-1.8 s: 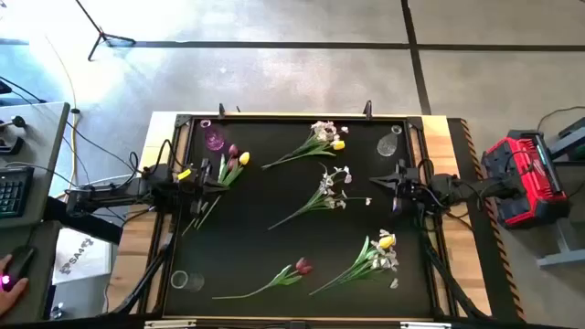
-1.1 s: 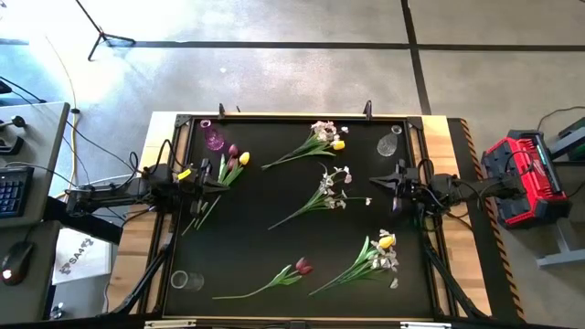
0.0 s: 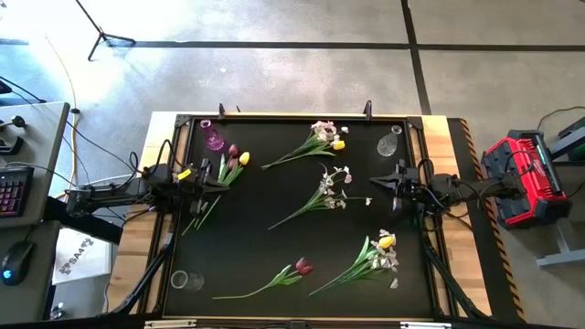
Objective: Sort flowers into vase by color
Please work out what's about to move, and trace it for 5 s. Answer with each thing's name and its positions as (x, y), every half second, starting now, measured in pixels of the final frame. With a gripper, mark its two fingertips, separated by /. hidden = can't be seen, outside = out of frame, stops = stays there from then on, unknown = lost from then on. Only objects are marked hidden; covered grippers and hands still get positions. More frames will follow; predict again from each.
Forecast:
left gripper: (229, 187)/(229, 189) (229, 186)/(229, 187) (230, 180)/(230, 182) (240, 182)/(240, 184) (265, 185)/(264, 196) (288, 198)/(286, 213) (296, 201)/(295, 216) (300, 203)/(300, 217) (300, 207)/(300, 214) (300, 207)/(300, 210) (301, 201)/(301, 204)
right gripper: (369, 178)/(369, 181) (375, 166)/(375, 169) (368, 171)/(368, 174) (353, 173)/(353, 175) (346, 176)/(346, 186) (348, 178)/(347, 189) (349, 180)/(347, 191) (350, 181)/(347, 194) (350, 181)/(346, 196) (347, 182)/(344, 196) (344, 183)/(343, 196)

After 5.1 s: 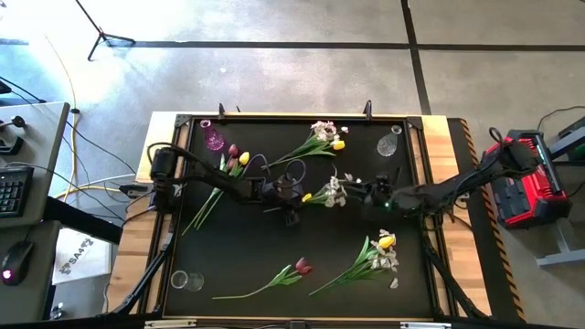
white blossom sprig: (323, 193) (324, 164) (316, 152) (323, 163) (325, 168) (333, 165) (366, 141) (388, 122) (410, 102) (423, 91) (424, 94)
left gripper: (301, 200)/(301, 203) (304, 176)/(305, 179) (298, 171)/(299, 174) (301, 181)/(302, 183) (304, 185)/(304, 188) (304, 182)/(304, 191) (301, 188)/(301, 198) stops
right gripper: (344, 183)/(343, 196) (346, 189)/(345, 198) (336, 182)/(334, 191) (317, 180)/(315, 189) (310, 181)/(308, 186) (318, 177)/(317, 180) (353, 156)/(352, 159) (374, 138)/(374, 141) (396, 120)/(395, 122) (410, 110)/(409, 112) (410, 112)/(409, 115)

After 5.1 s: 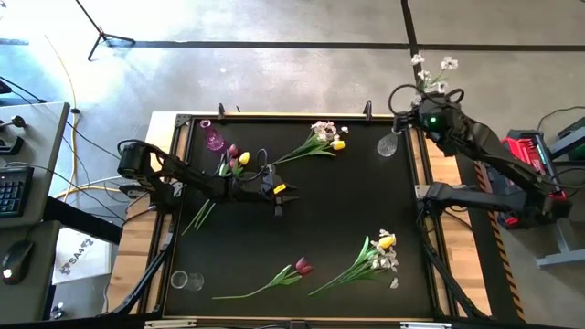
white blossom sprig: (424, 94) (420, 96) (415, 98) (414, 103) (415, 106) stops
left gripper: (299, 187)/(299, 198) (296, 185)/(295, 196) (293, 183)/(292, 195) (292, 183)/(291, 194) (292, 185)/(291, 196) (292, 186)/(292, 196) (292, 190)/(291, 202) (292, 192)/(291, 204) (291, 188)/(290, 201) (290, 164)/(291, 178) (288, 152)/(292, 165)
right gripper: (410, 112)/(409, 115) (408, 114)/(407, 116) (405, 115)/(404, 117) (403, 119)/(402, 122) (401, 124)/(400, 128) (402, 126)/(394, 134) (386, 146)/(377, 154) (369, 169)/(361, 179) (357, 177)/(351, 188) (352, 180)/(347, 190) (352, 179)/(347, 189)

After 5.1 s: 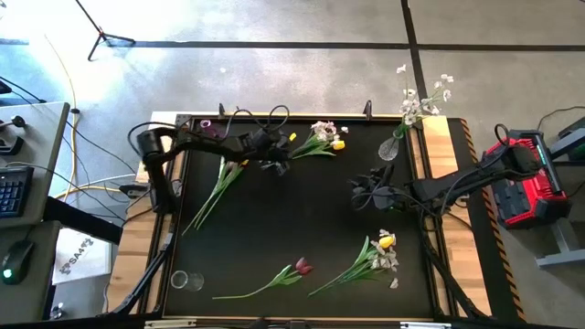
pale pink blossom sprig: (313, 142) (313, 141) (318, 137) (323, 133) (329, 133) (330, 142) (335, 160) (337, 172) (334, 179) (344, 167) (374, 130)
left gripper: (287, 151)/(292, 164) (291, 151)/(293, 156) (295, 150)/(297, 153) (300, 149)/(302, 152) (308, 150)/(309, 153) (308, 163)/(309, 166) (306, 182)/(306, 185) (306, 195)/(306, 198) (304, 200)/(304, 204) (301, 197)/(300, 203) (298, 195)/(297, 202)
right gripper: (352, 178)/(347, 189) (352, 177)/(347, 188) (353, 177)/(347, 188) (353, 177)/(347, 188) (352, 177)/(345, 187) (345, 179)/(340, 190) (333, 183)/(330, 196) (313, 184)/(309, 197) (306, 186)/(303, 193) (323, 173)/(322, 176) (362, 140)/(361, 142)

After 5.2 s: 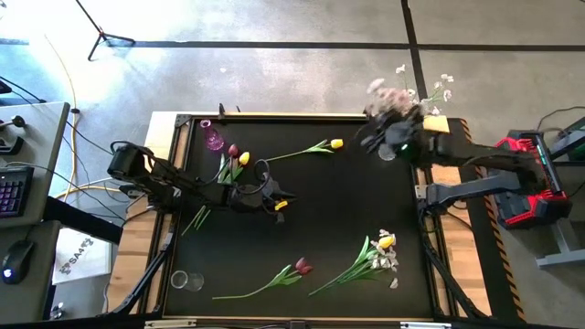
pale pink blossom sprig: (387, 116) (401, 103) (405, 99) (406, 103) (409, 106) (409, 110) (406, 111) (405, 114) (403, 118) (402, 121) (401, 122)
clear textured bud vase: (390, 146) (390, 146) (390, 147) (390, 150) (395, 153) (398, 156) stops
right gripper: (378, 126)/(377, 129) (392, 116)/(391, 119) (397, 114)/(396, 117) (396, 118)/(395, 121) (399, 121)/(398, 124) (400, 124)/(399, 127) (401, 125)/(399, 128) (403, 128)/(399, 132) (406, 131)/(399, 138) (407, 137)/(397, 146) (403, 148)/(393, 158)

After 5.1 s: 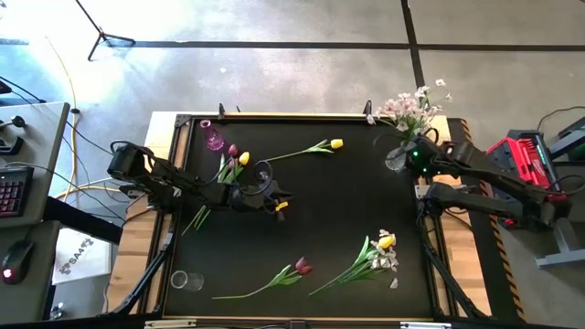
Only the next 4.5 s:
yellow tulip: (359, 262) (359, 262) (359, 262) (359, 262) (359, 262) (359, 262) (359, 261) (356, 255) (353, 247) (349, 240)
left gripper: (293, 193)/(292, 200) (293, 193)/(292, 200) (294, 196)/(293, 204) (313, 215)/(311, 221) (323, 233)/(321, 242) (334, 251)/(330, 264) (342, 265)/(338, 278) (337, 260)/(336, 265) stops
right gripper: (402, 151)/(392, 160) (393, 158)/(383, 167) (378, 163)/(370, 172) (368, 179)/(363, 190) (370, 198)/(369, 210) (372, 218)/(376, 230) (373, 235)/(381, 247) (371, 242)/(378, 255) (367, 237)/(370, 247) (364, 231)/(363, 239)

